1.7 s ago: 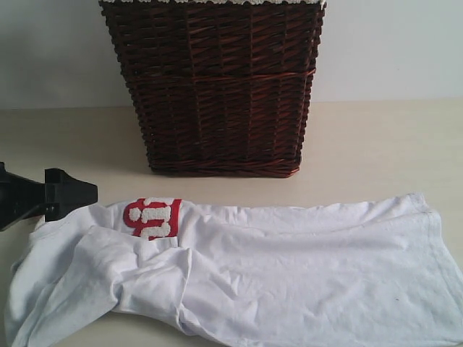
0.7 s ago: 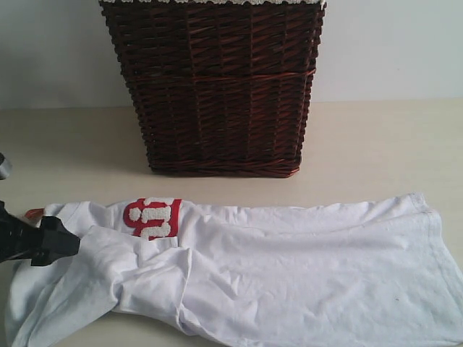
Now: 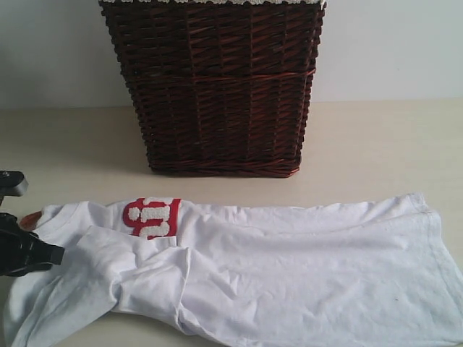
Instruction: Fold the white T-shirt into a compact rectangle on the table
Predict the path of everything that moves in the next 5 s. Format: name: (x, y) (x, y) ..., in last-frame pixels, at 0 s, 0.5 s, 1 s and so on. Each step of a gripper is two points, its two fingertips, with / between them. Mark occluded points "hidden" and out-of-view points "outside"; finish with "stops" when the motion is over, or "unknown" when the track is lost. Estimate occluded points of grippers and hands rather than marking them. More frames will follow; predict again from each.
white T-shirt: (247, 270) (231, 269) (228, 269) (238, 270) (224, 267) (211, 266) (203, 265) (201, 265) (207, 265) (201, 258) (176, 256)
robot's left gripper: (42, 259)/(52, 260) (26, 246)/(33, 246) (30, 256)/(50, 256) (47, 262)/(71, 263) (43, 253)/(50, 254) outside outside/(19, 229) outside/(22, 247) (23, 254)/(28, 255) (7, 198)/(13, 200) outside/(3, 192)

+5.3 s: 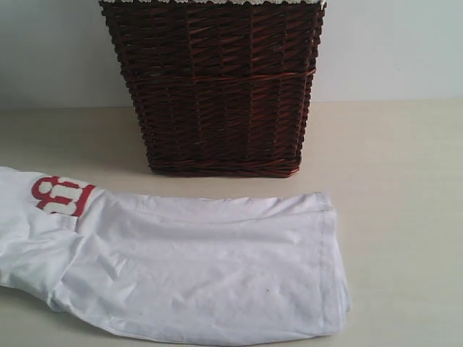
white T-shirt: (145, 257) (109, 253) (120, 248) (142, 249) (180, 257) (239, 263) (259, 273) (291, 288) (288, 288) (288, 288) (265, 278)
robot's left gripper: outside outside outside (67, 158)/(72, 161) (159, 151)/(164, 154) (220, 185)/(224, 189) (263, 225)/(267, 230) (316, 247)/(351, 299) (240, 194)/(240, 195) (302, 297)/(302, 298) (265, 288)/(265, 289)

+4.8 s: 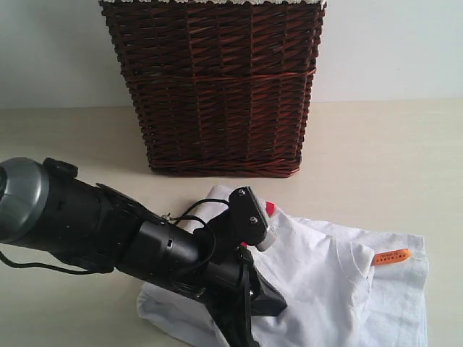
white T-shirt: (288, 288) (230, 265) (175, 257) (175, 257) (175, 257) (175, 258) (173, 255) stops
robot's left gripper: (281, 305)/(281, 305) (184, 233)/(184, 233) (137, 204)/(137, 205) (232, 253)/(242, 288) (213, 235)/(228, 270) (210, 258)/(222, 295) (212, 279)/(215, 289) (207, 261)/(213, 279) (205, 246)/(219, 282) (184, 194)/(206, 220) (184, 203)/(206, 235)

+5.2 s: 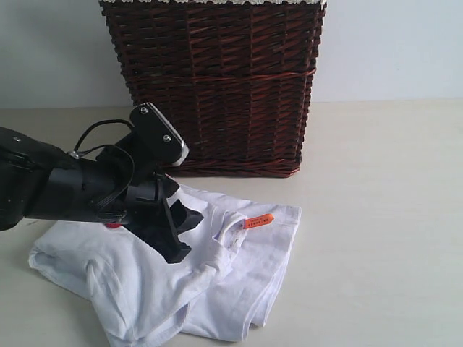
white T-shirt: (171, 253) (171, 253) (171, 253) (171, 253) (171, 253) (171, 253) (171, 253) (171, 253) (173, 252) (177, 250) (198, 245)
robot's left gripper: (177, 188)/(201, 219) (178, 189)/(201, 220) (178, 189)/(201, 220) (178, 189)/(201, 220) (178, 189)/(201, 220) (189, 197)/(211, 229) (205, 205)/(226, 240) (212, 251)/(227, 289) (205, 264)/(216, 289) (214, 260)/(217, 265) (243, 205)/(246, 209)

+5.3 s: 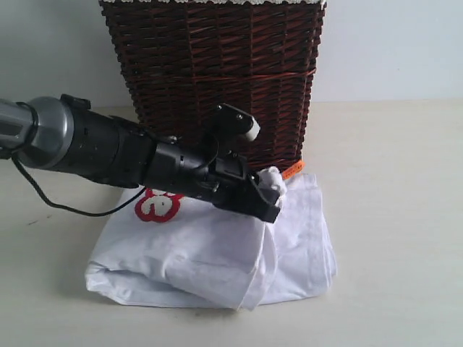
white T-shirt: (213, 241) (242, 236) (243, 238) (244, 240) (243, 242) (227, 243) (202, 251) (192, 256) stops
robot's left gripper: (271, 198)/(275, 200) (314, 177)/(319, 178) (316, 202)/(344, 219) (303, 175)/(308, 179) (265, 207)/(265, 207) (236, 216)/(237, 216) (212, 228)/(212, 228) (220, 182)/(220, 183) (264, 255)/(265, 255) (240, 195)/(240, 195) (58, 60)/(59, 60)

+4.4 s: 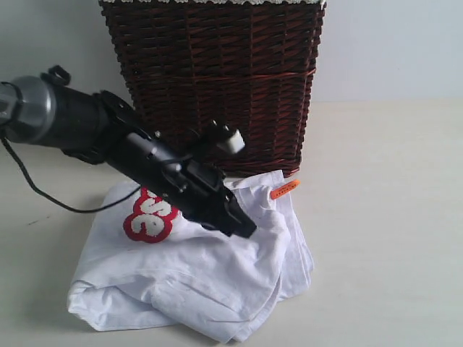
robot's left gripper: (252, 228)/(253, 228) (108, 66)/(109, 66) outside outside outside outside stops

